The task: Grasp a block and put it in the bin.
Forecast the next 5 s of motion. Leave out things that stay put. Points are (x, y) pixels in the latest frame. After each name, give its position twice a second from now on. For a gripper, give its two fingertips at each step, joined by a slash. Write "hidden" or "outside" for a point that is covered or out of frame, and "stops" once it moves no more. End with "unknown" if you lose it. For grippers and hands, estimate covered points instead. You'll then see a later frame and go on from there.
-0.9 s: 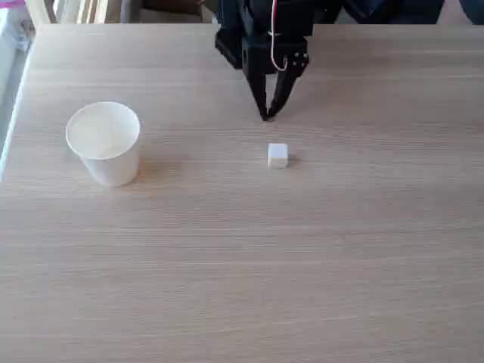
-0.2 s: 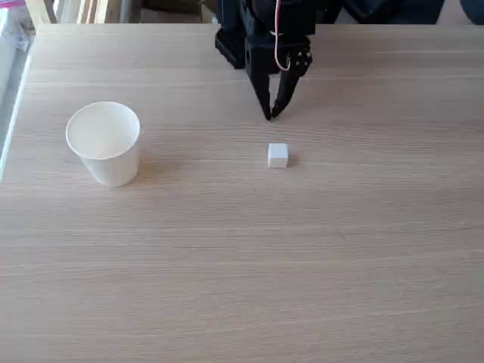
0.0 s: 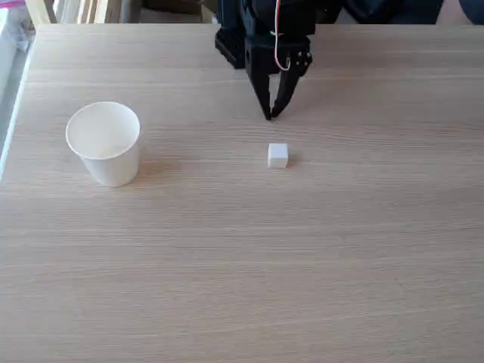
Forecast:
small white cube: (278, 155) (278, 155) (278, 155) (278, 155) (278, 155) (278, 155) (278, 155) (278, 155) (278, 155) (278, 155) (265, 158)
gripper: (271, 119)/(271, 119) (271, 119)/(271, 119) (267, 117)/(267, 117) (268, 114)/(286, 112) (266, 121)/(299, 118) (268, 134)/(302, 131) (264, 144)/(298, 142) (261, 150)/(296, 149) (264, 157)/(299, 157) (261, 160)/(291, 161) (258, 162)/(270, 162)

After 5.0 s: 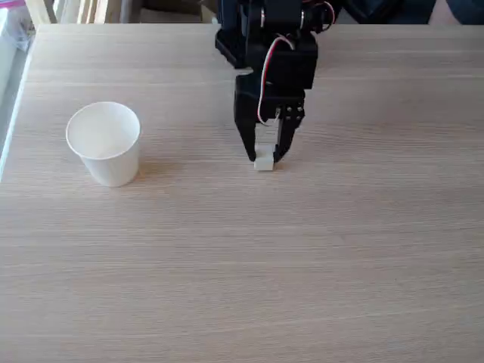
small white cube: (264, 158) (217, 132) (169, 108) (91, 113) (107, 140) (118, 155) (122, 154) stops
gripper: (257, 162)/(269, 163) (247, 144)/(262, 145) (157, 107)/(174, 113) (85, 110)/(98, 118) (78, 117)/(91, 125) (75, 119)/(102, 136) (114, 129)/(115, 129) (261, 138)/(261, 138) (267, 133)/(267, 133) (264, 119)/(264, 119) (265, 119)/(265, 119)

